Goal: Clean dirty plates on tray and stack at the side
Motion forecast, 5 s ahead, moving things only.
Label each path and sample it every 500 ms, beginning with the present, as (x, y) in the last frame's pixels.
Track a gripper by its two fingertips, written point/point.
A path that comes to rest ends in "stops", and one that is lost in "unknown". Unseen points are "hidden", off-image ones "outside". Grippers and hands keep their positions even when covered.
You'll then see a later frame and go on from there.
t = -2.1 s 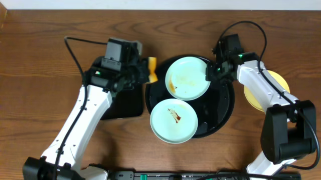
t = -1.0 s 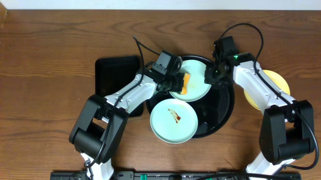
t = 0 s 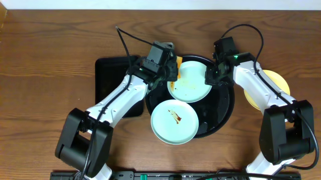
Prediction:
yellow and green sponge: (177, 67) (185, 80) (174, 77) (163, 73) (146, 74) (128, 76) (116, 78) stops
pale green plate with orange smear: (190, 82) (190, 82) (191, 82) (191, 82) (196, 79) (202, 74) (205, 69) (205, 66) (220, 68) (250, 76) (268, 85)
robot's left gripper: (173, 69)/(174, 69) (181, 82)/(182, 82) (172, 79)/(173, 79) (162, 71)/(163, 71) (127, 80)/(128, 80) (113, 80)/(114, 79) stops
robot's right gripper: (212, 81)/(212, 81) (212, 81)/(212, 81) (212, 82)/(212, 82) (213, 82)/(213, 82) (220, 68)/(220, 68) (218, 59)/(218, 59) (216, 55)/(216, 55) (215, 54)/(215, 54) (234, 56)/(234, 56) (285, 73)/(285, 73) (292, 80)/(303, 84)

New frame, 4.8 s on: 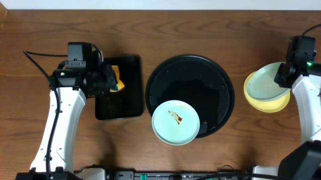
yellow and green sponge: (116, 79) (116, 80) (116, 84) (116, 84) (116, 84) (116, 84) (118, 83) (130, 83) (167, 87) (190, 95) (192, 101)
pale green plate with orange smear: (268, 82) (268, 90) stops
pale green plate with brown sauce stain: (176, 123) (176, 123) (176, 123) (176, 123) (177, 123) (179, 123) (180, 117) (182, 105) (186, 102) stops
robot's left gripper: (113, 81)/(114, 81) (113, 82)/(114, 81) (113, 86)/(114, 85) (113, 86)/(114, 85) (113, 86)/(114, 85) (113, 86)/(114, 85) (113, 86)/(114, 85) (126, 84)/(127, 84) (168, 88)/(169, 88) (188, 97)/(189, 97) (191, 102)/(192, 102)
robot's right gripper: (296, 82)/(296, 82) (273, 75)/(284, 79) (208, 89)/(218, 89) (195, 118)/(202, 118) (199, 122)/(199, 122) (200, 121)/(202, 121) (200, 117)/(200, 117) (205, 99)/(205, 99) (208, 99)/(208, 99) stops

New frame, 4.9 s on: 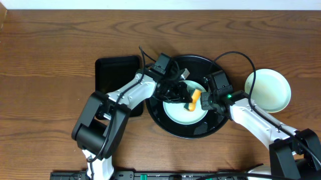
yellow and green sponge: (192, 100) (193, 105) (188, 100) (179, 93) (168, 91) (155, 95) (142, 98) stops
pale green plate with brown sauce stain: (186, 102) (186, 102) (186, 102) (186, 102) (186, 103) (185, 103) (184, 104) (196, 89) (205, 77) (211, 75) (219, 77)
robot's left gripper: (191, 101)/(192, 101) (192, 106)/(193, 106) (185, 100)/(186, 100) (178, 93)/(179, 93) (164, 88)/(165, 88) (142, 95)/(143, 95) (141, 95)/(142, 94) stops
robot's right gripper: (208, 99)/(208, 99) (209, 100)/(209, 100) (210, 103)/(210, 103) (210, 103)/(210, 103) (210, 104)/(211, 103) (205, 105)/(210, 105) (206, 105)/(206, 105) (215, 82)/(215, 82) (219, 69)/(219, 69) (223, 65)/(223, 65) (234, 69)/(234, 69)

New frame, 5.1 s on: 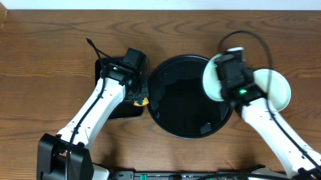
yellow and green sponge: (141, 100) (141, 100) (140, 100) (124, 90) (121, 82) (120, 91) (121, 95) (126, 96) (116, 93) stops
pale green plate with brown sauce stain: (221, 77) (248, 81) (268, 91) stops
black rectangular tray: (119, 87) (119, 87) (119, 87) (119, 87) (119, 87) (118, 88) (117, 89) (118, 89) (112, 89) stops
robot's left gripper: (139, 96)/(140, 96) (139, 96)/(140, 96) (139, 96)/(140, 96) (125, 92)/(126, 92) (120, 84)/(121, 83) (122, 93)/(123, 93) (115, 95)/(116, 94) (124, 98)/(126, 98) (107, 91)/(114, 89) (103, 93)/(115, 89) (90, 100)/(110, 95)
robot's right gripper: (243, 70)/(243, 70) (289, 82)/(289, 82) (281, 78)/(289, 82) (239, 81)/(239, 81) (209, 98)/(209, 98) (208, 97)/(208, 97) (208, 97)/(208, 97) (208, 97)/(208, 97) (208, 97)/(208, 97) (208, 95)/(208, 95) (211, 85)/(234, 84)

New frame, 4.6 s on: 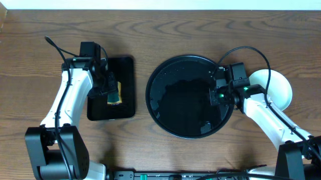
robot's left gripper: (103, 94)/(116, 90) (87, 104)/(108, 98) (84, 110)/(106, 104) (77, 121)/(100, 113) (76, 123)/(98, 115) stops
robot's right gripper: (207, 93)/(209, 93) (216, 81)/(241, 81) (239, 88)/(266, 93) (241, 104)/(268, 108) (240, 107)/(268, 111) (241, 108)/(269, 112) (241, 100)/(270, 101) (238, 100)/(266, 99) (235, 102)/(263, 102) stops

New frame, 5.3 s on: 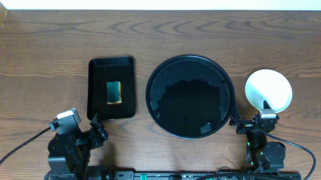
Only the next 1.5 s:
robot's left gripper: (76, 123)/(98, 115) (82, 109)/(102, 103) (87, 105)/(107, 101) (87, 105)/(107, 101)

